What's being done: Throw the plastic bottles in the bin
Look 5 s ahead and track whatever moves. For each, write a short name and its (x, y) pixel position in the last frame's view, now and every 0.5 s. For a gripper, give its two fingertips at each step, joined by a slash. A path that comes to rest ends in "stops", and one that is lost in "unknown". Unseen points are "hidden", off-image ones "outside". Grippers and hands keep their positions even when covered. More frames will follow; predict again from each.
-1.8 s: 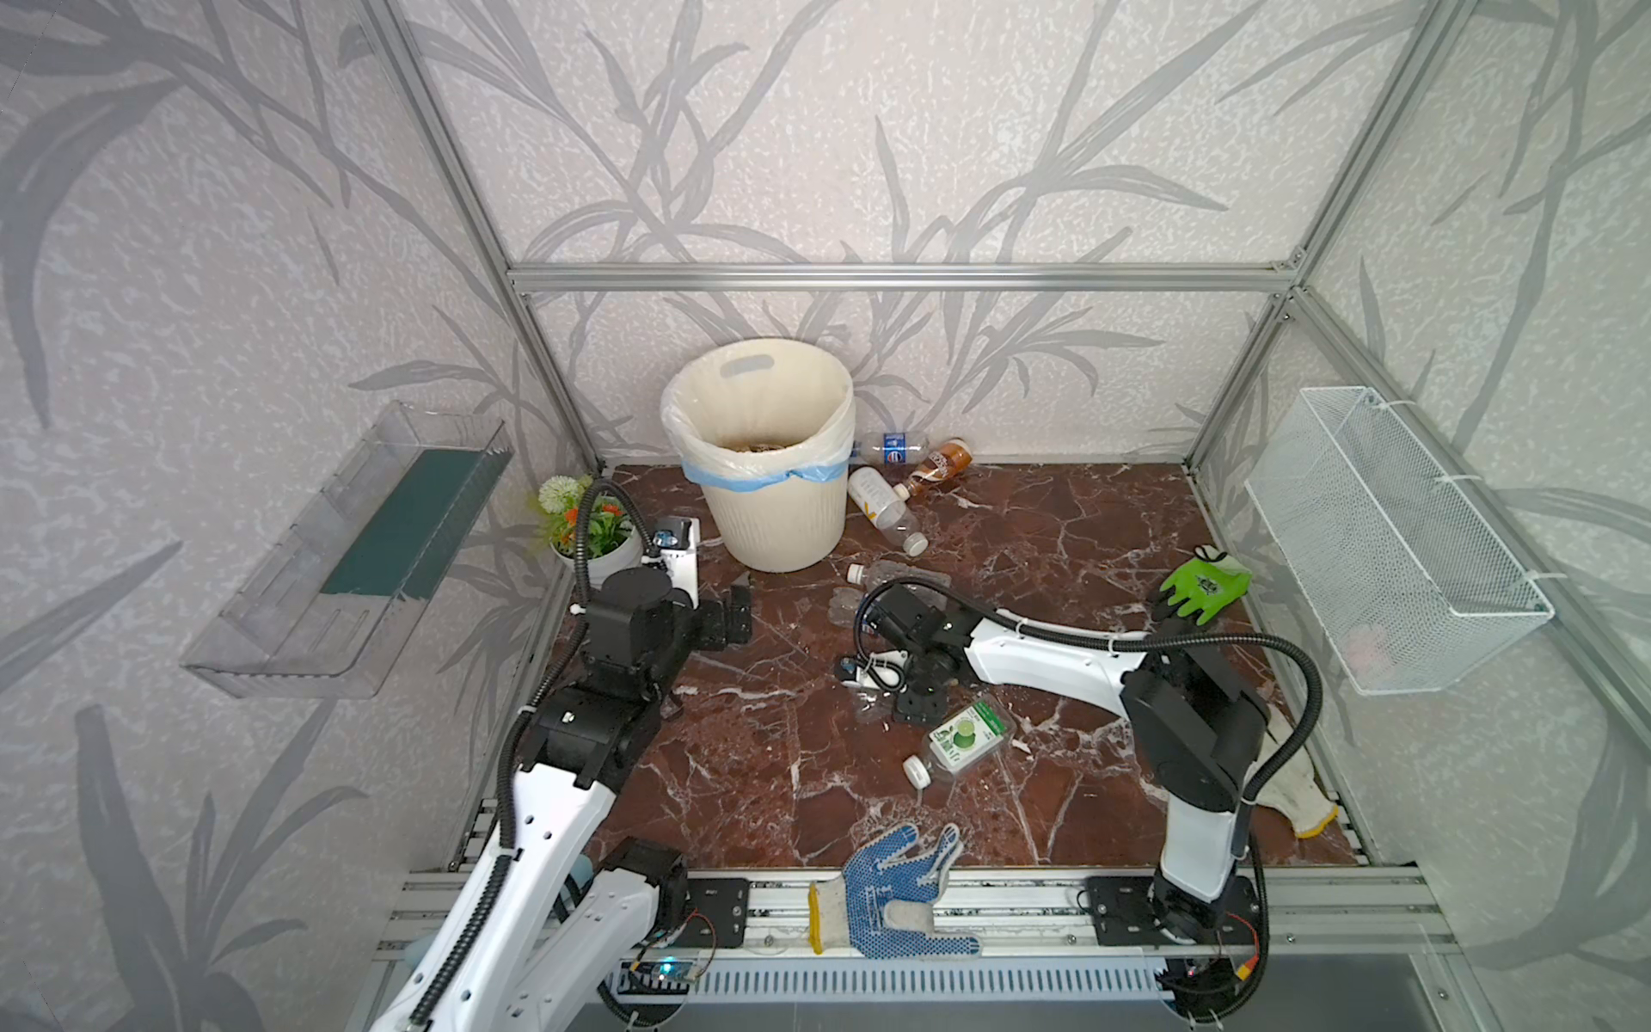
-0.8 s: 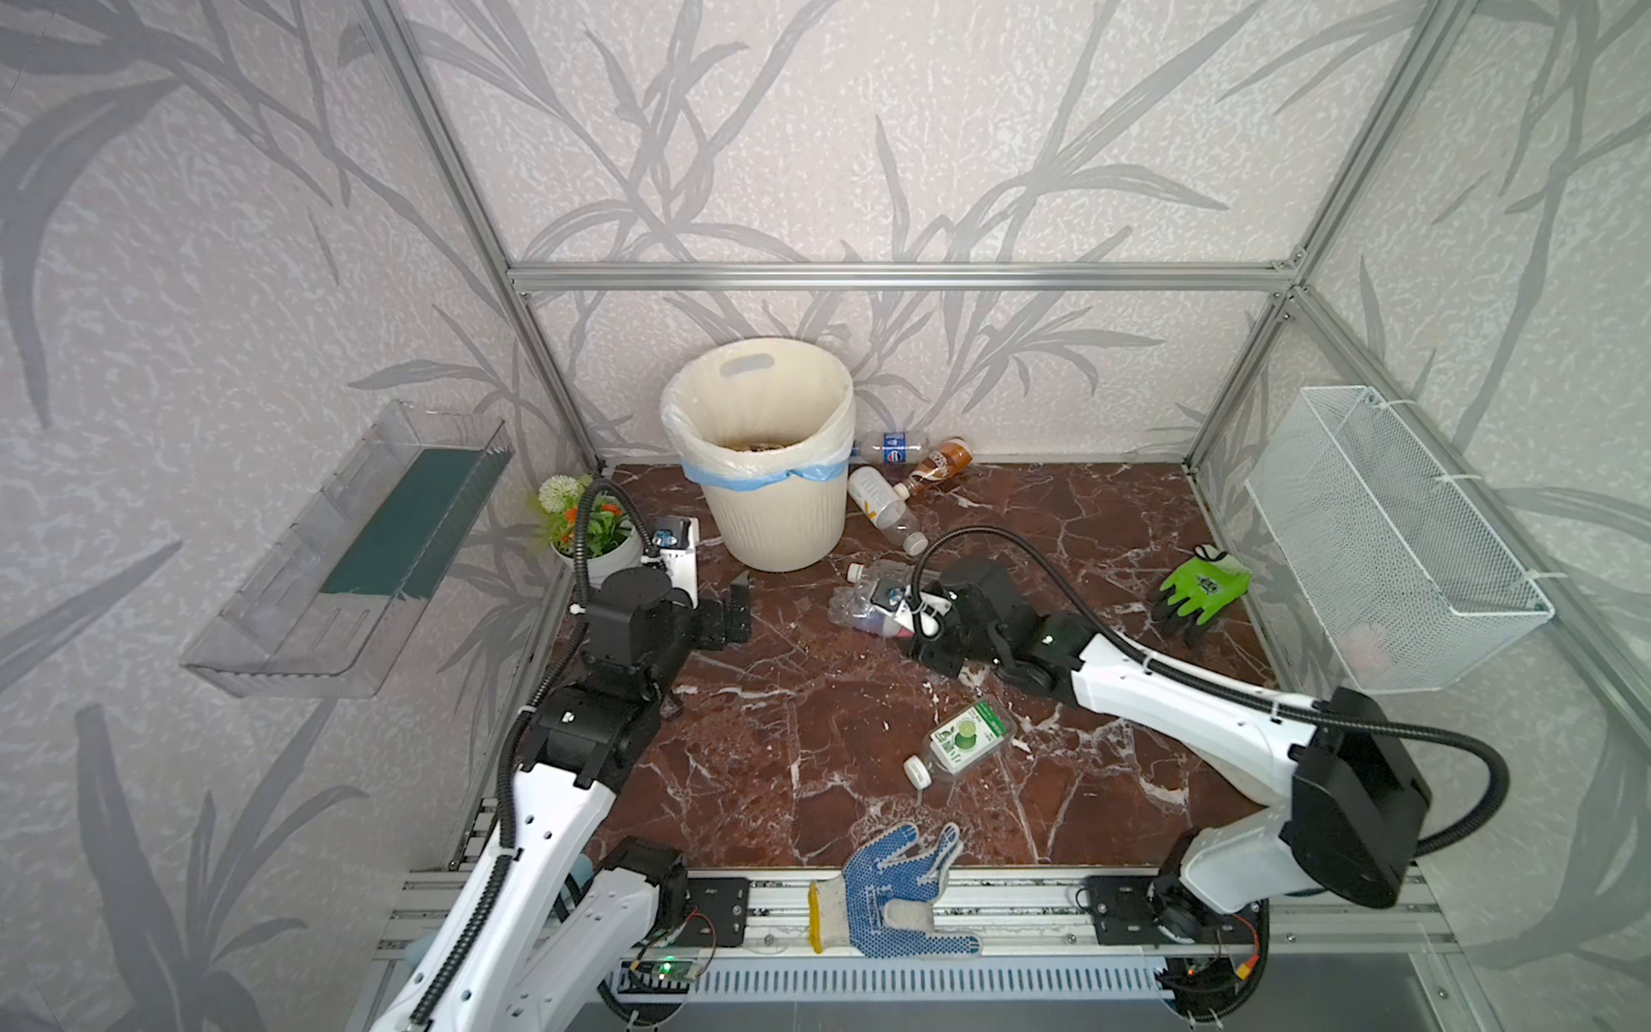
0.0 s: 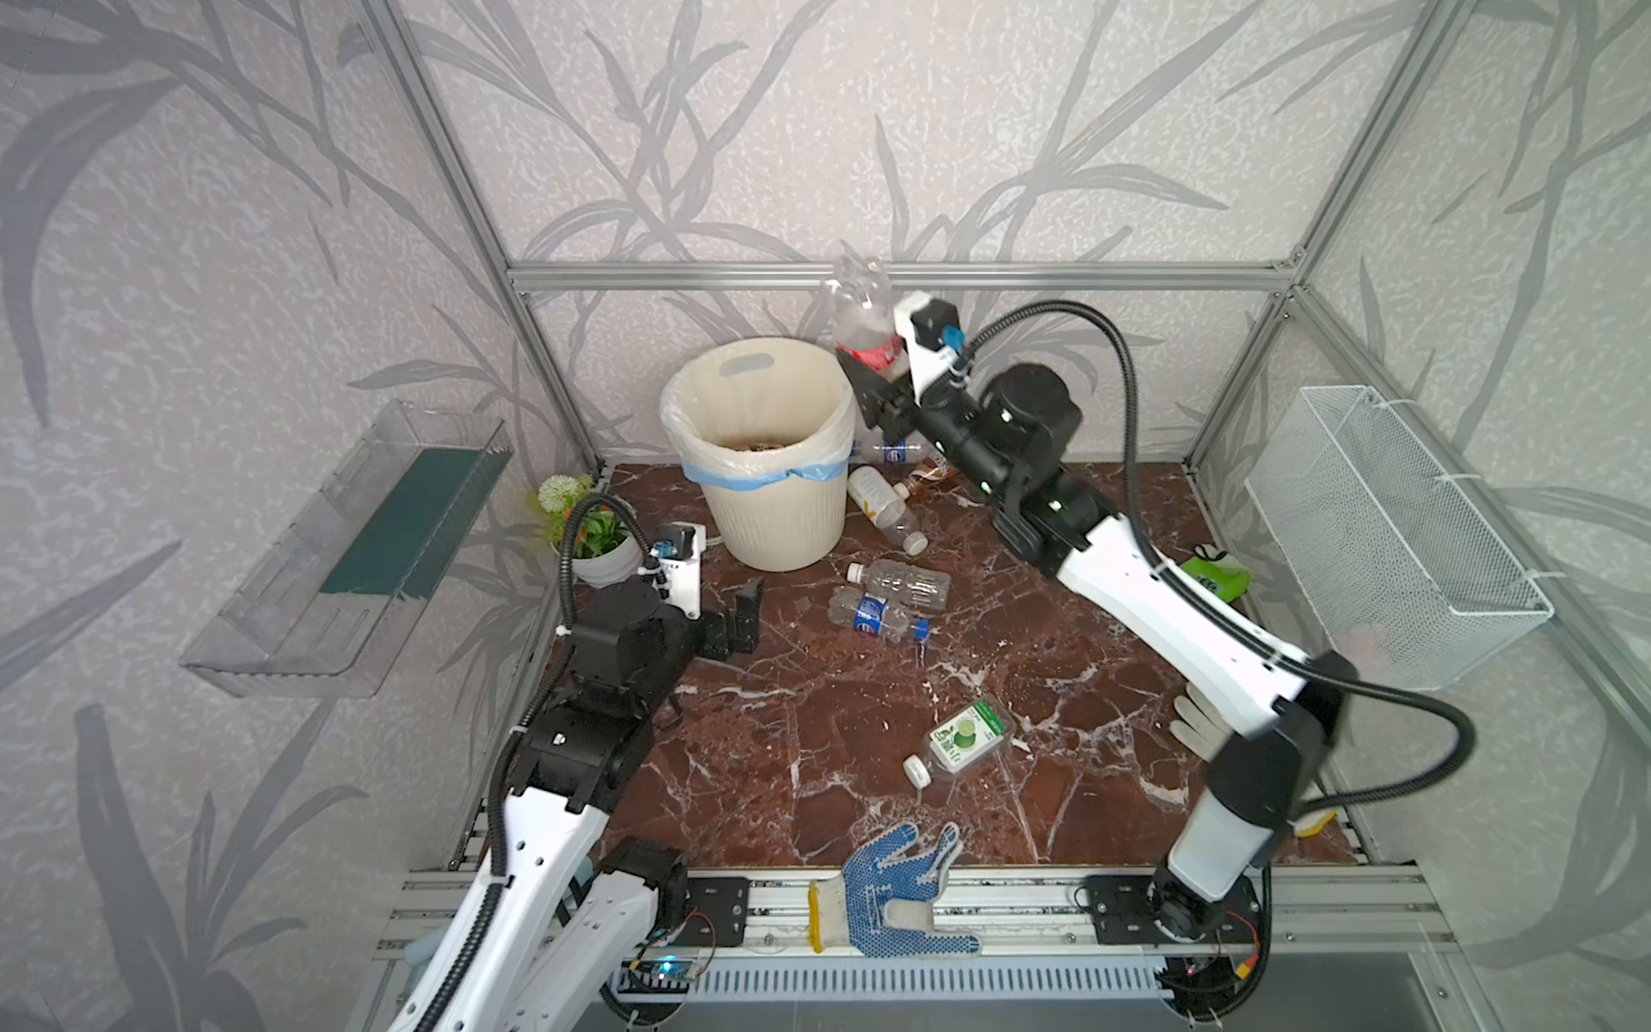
bottle with green label: (960, 743) (960, 743) (960, 743) (960, 743) (960, 743) (959, 742) (953, 736) (908, 685) (813, 615) (656, 613) (676, 379)
robot's left gripper: (687, 568)/(761, 583) (689, 595)/(761, 609) (822, 611)/(878, 655) (920, 670)/(963, 727) (954, 696)/(997, 751) (951, 705)/(993, 758) (950, 713)/(980, 750) (928, 685)/(958, 718) (803, 596)/(847, 619) (627, 594)/(689, 602) (670, 434)/(739, 448)
robot's right gripper: (843, 361)/(889, 329) (830, 390)/(888, 350) (1001, 482)/(1067, 462) (1083, 531)/(1147, 537) (1107, 536)/(1172, 548) (1105, 542)/(1168, 555) (1107, 543)/(1169, 556) (1068, 574)/(1123, 585) (994, 577)/(1047, 571) (941, 586)/(992, 567) (931, 592)/(981, 570)

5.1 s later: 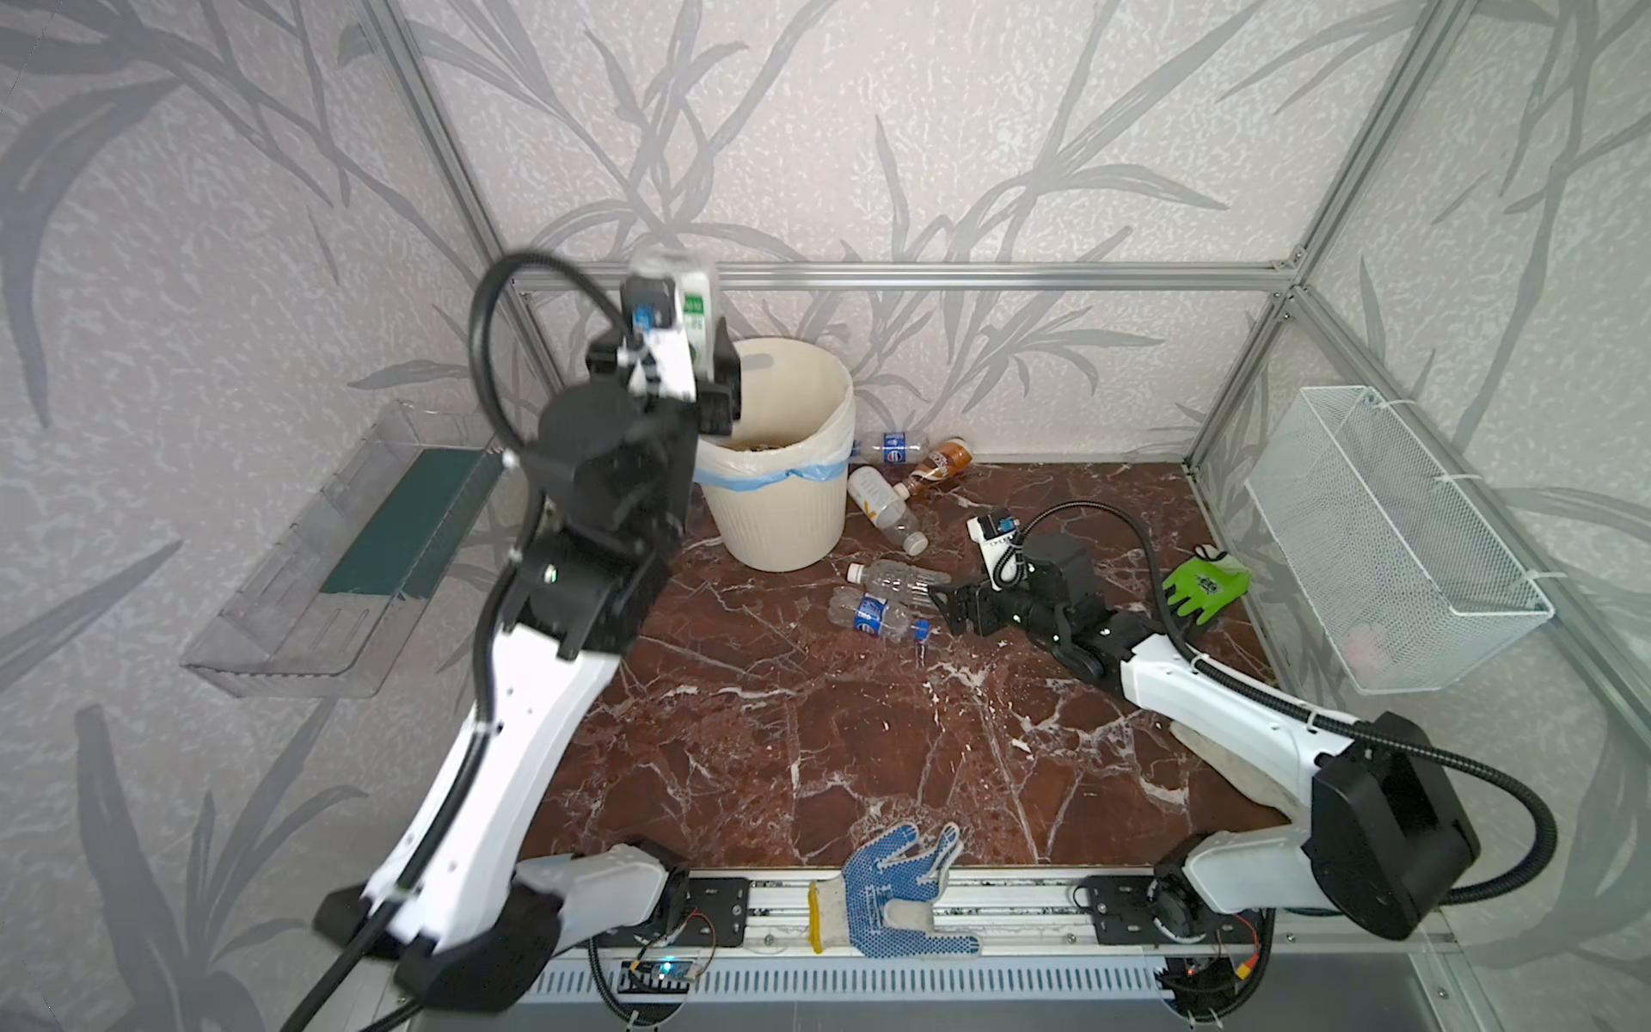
bottle with green label: (689, 320) (761, 428) stops
blue-label bottle with blue cap: (877, 617) (877, 617) (877, 617) (877, 617) (877, 617) (877, 617) (878, 617) (895, 604) (943, 558) (1011, 526) (810, 346)
robot's left gripper: (650, 318)/(726, 328) (736, 320)/(814, 342) (667, 477)/(751, 499) (680, 548)/(756, 565) (685, 549)/(759, 565) (686, 550)/(759, 566) (693, 551)/(765, 568) (705, 554)/(775, 567) (731, 577)/(793, 582) (758, 608)/(815, 606) (757, 630)/(815, 628)
robot's right gripper: (929, 593)/(978, 571) (917, 613)/(964, 591) (883, 613)/(921, 573) (854, 637)/(878, 589) (861, 634)/(882, 588) (860, 638)/(880, 597) (861, 634)/(876, 604) (876, 618)/(897, 592) (927, 575)/(957, 550) (987, 544)/(1025, 518) (784, 366)/(829, 320)

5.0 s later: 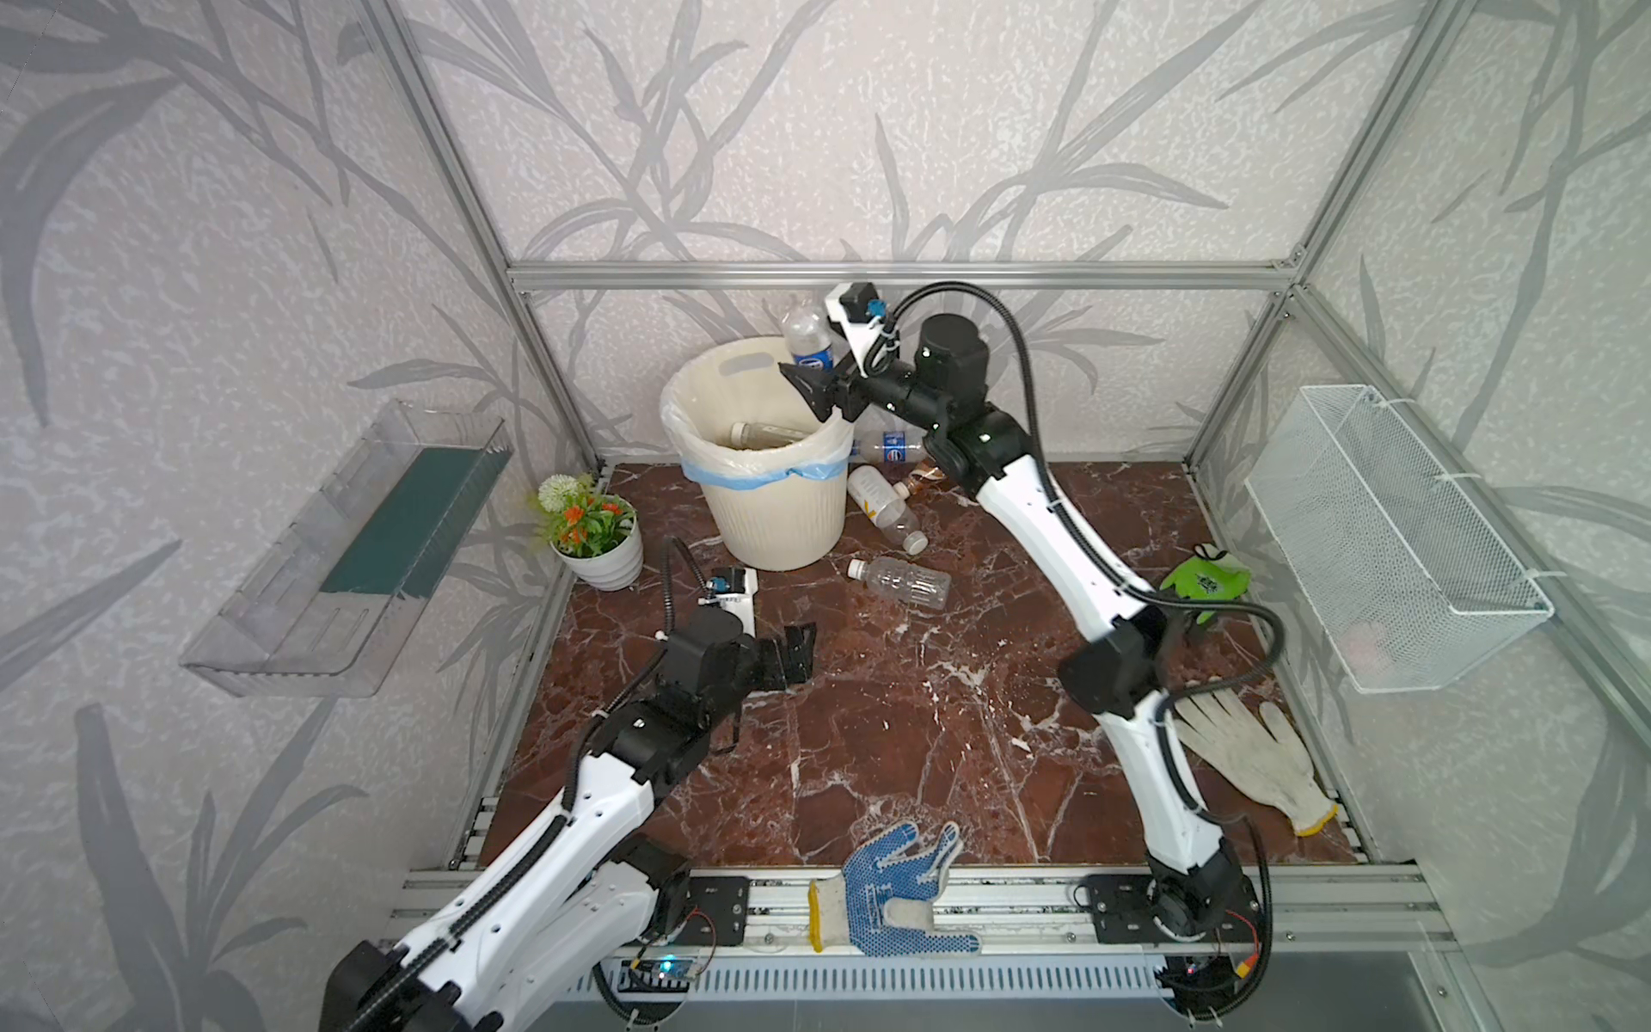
clear bottle with white cap: (900, 583) (900, 583) (900, 583) (900, 582) (900, 580) (900, 578) (903, 580) (941, 535) (955, 401) (884, 347) (771, 428)
robot's right gripper: (783, 367)/(829, 320) (835, 424)/(882, 373) (929, 558)/(967, 513) (909, 580)/(935, 535) (896, 588)/(917, 545) (897, 603)/(913, 567) (903, 602)/(916, 576) (926, 551)/(949, 528) (980, 503)/(1013, 478) (810, 399)/(852, 378) (892, 389)/(943, 351)

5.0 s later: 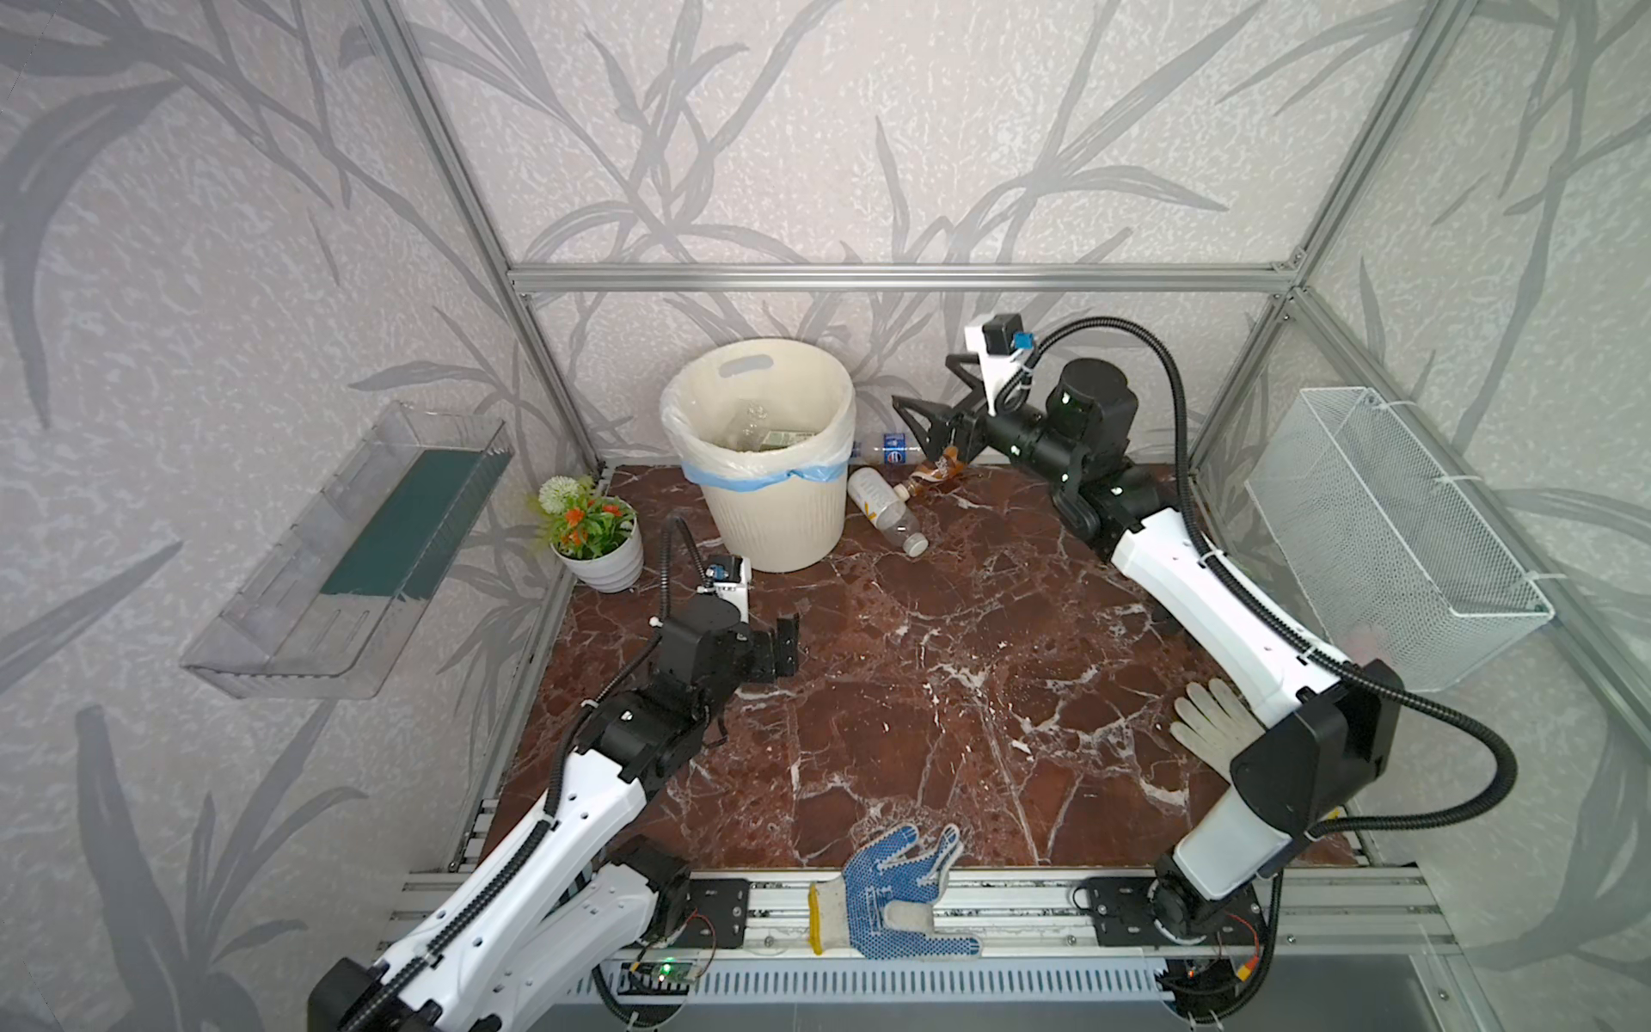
bottle with white and yellow label: (885, 508) (885, 508) (885, 508) (885, 508) (888, 507) (919, 493) (969, 482) (1026, 488) (995, 433) (788, 311) (747, 389)
robot's left gripper: (733, 614)/(797, 618) (721, 579)/(788, 592) (710, 577)/(777, 587) (704, 576)/(771, 585) (703, 576)/(770, 584) (707, 576)/(773, 585) (713, 574)/(778, 585) (718, 576)/(781, 587) (705, 593)/(769, 599) stops
robot's right gripper: (896, 399)/(948, 361) (916, 517)/(962, 492) (880, 497)/(924, 479) (861, 521)/(902, 498) (879, 528)/(905, 510) (901, 528)/(931, 509) (953, 506)/(992, 488) (998, 527)/(1043, 502) (993, 477)/(1041, 445) (777, 355)/(828, 315) (844, 390)/(897, 348)

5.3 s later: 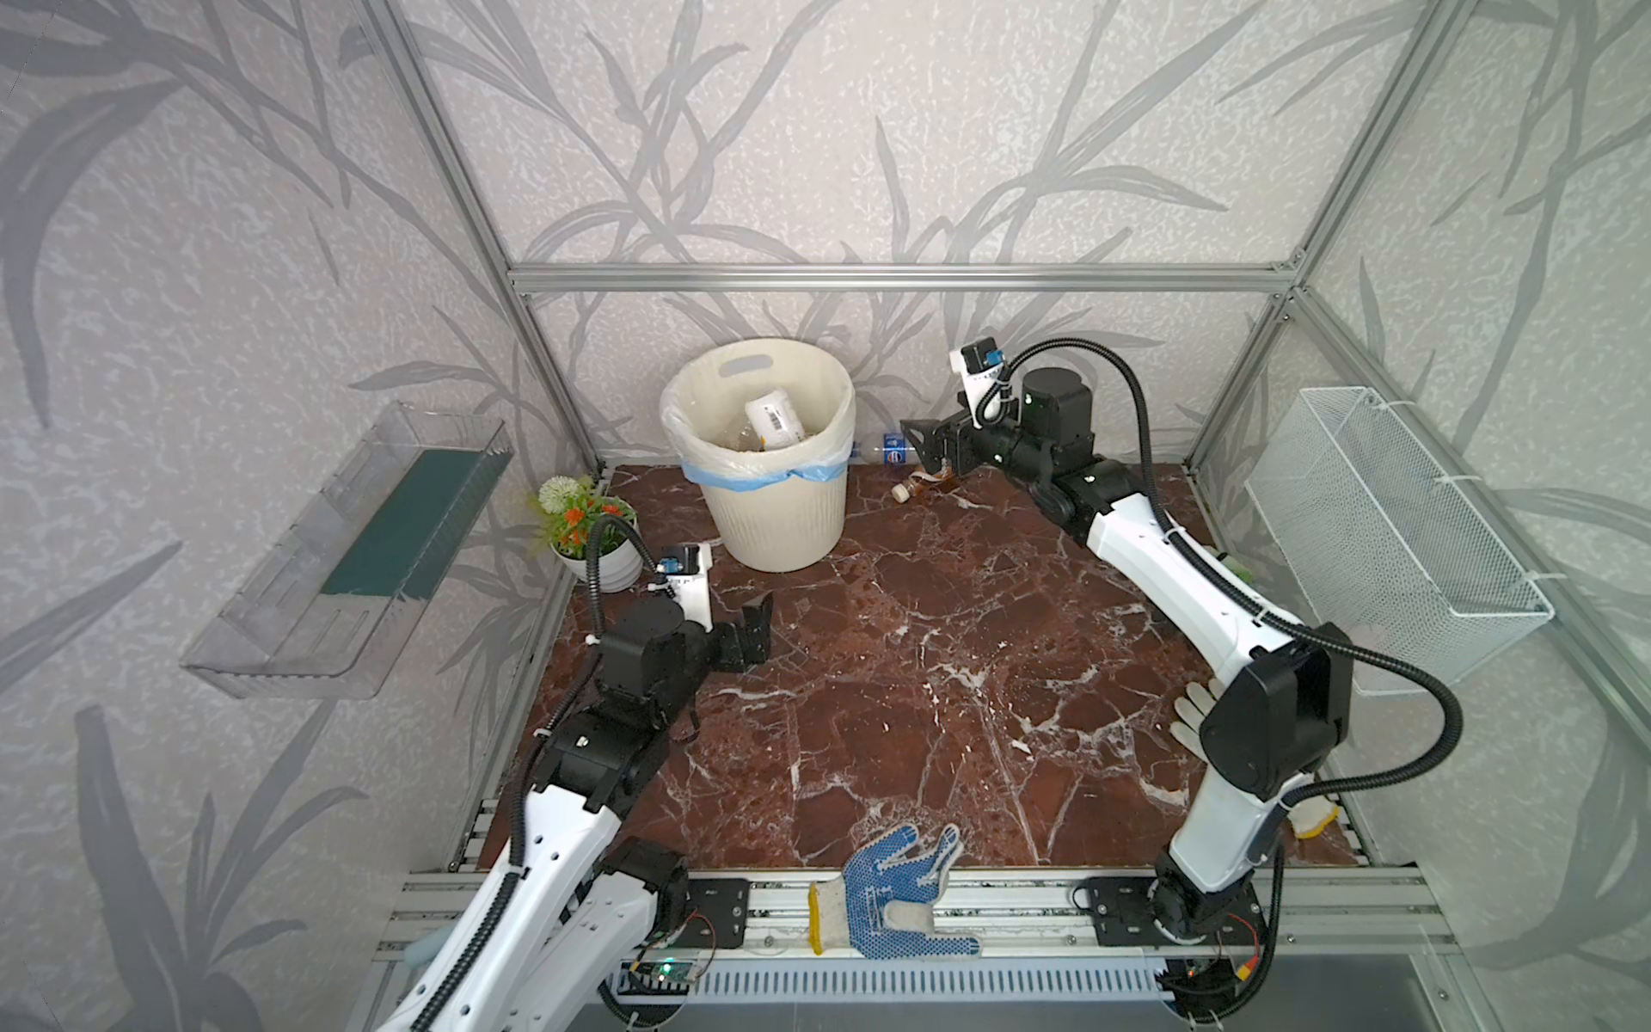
brown-label bottle: (936, 470) (936, 470) (936, 470) (936, 470) (929, 474) (933, 475) (936, 475) (961, 475) (972, 451) (991, 413) (909, 335)
robot's right gripper: (900, 424)/(954, 396) (939, 437)/(995, 439) (942, 444)/(988, 467) (948, 446)/(977, 477) (919, 450)/(958, 474) (920, 462)/(959, 472) (924, 471)/(962, 477) (947, 475)/(973, 480) (955, 453)/(980, 456) (992, 433)/(1018, 427) (864, 309)/(889, 295)

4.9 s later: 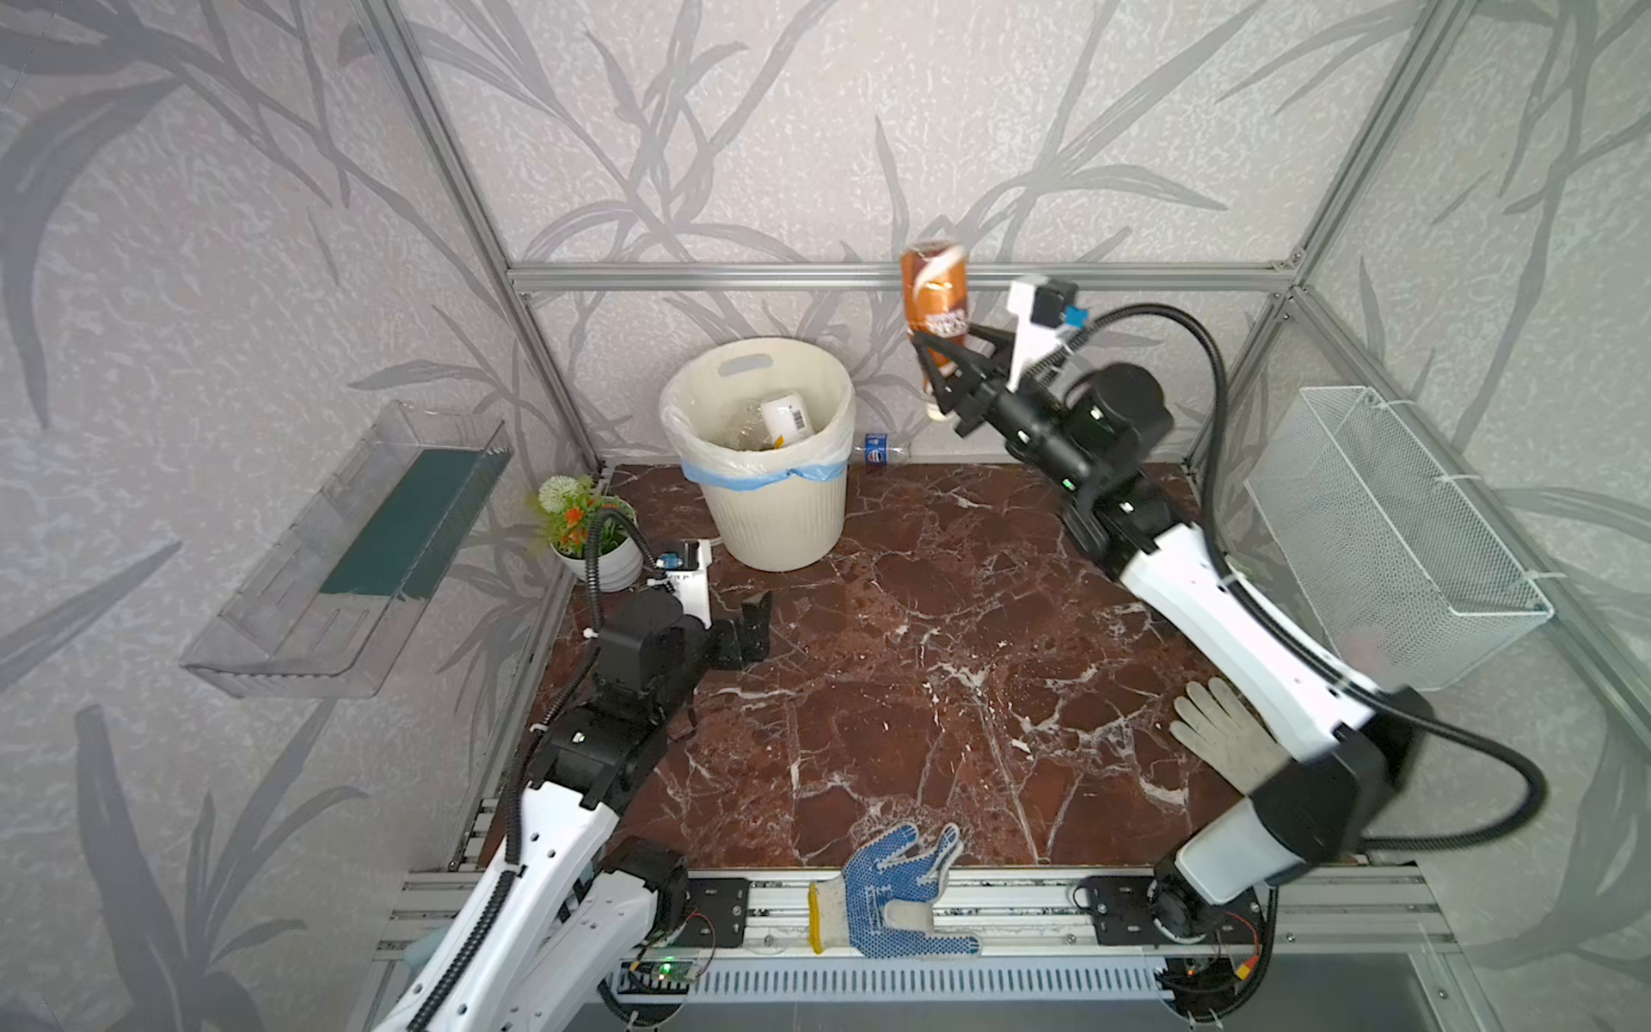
clear bottle with white cap: (751, 431) (750, 430) (746, 424) (743, 421) (743, 421) (721, 419) (683, 418) (672, 418) (647, 418) stops
bottle with white and yellow label: (787, 423) (787, 423) (789, 423) (789, 423) (789, 423) (769, 421) (732, 418) (721, 418) (696, 418) stops
brown-label bottle: (939, 322) (729, 411) (718, 426) (712, 433) (712, 433) (693, 433) (660, 433) (649, 433) (627, 436) stops
cream waste bin: (764, 454) (764, 454) (764, 454) (764, 454) (764, 454) (744, 451) (709, 449) (698, 449) (676, 449) stops
robot's left gripper: (704, 592)/(768, 595) (700, 604)/(764, 606) (741, 578)/(801, 584) (853, 538)/(904, 538) (903, 511)/(942, 488) (906, 476)/(932, 445) (860, 458)/(877, 423) (858, 460)/(869, 422) (840, 464)/(844, 424) (839, 460)/(845, 423) (856, 460)/(865, 434)
robot's right gripper: (915, 341)/(940, 328) (791, 417)/(842, 395) (973, 397)/(1034, 383) (1003, 482)/(1056, 494) (1014, 508)/(1063, 526) (1012, 515)/(1057, 533) (1005, 518)/(1047, 537) (990, 522)/(1025, 542) (978, 540)/(1009, 562) (972, 546)/(999, 569) (970, 539)/(994, 561)

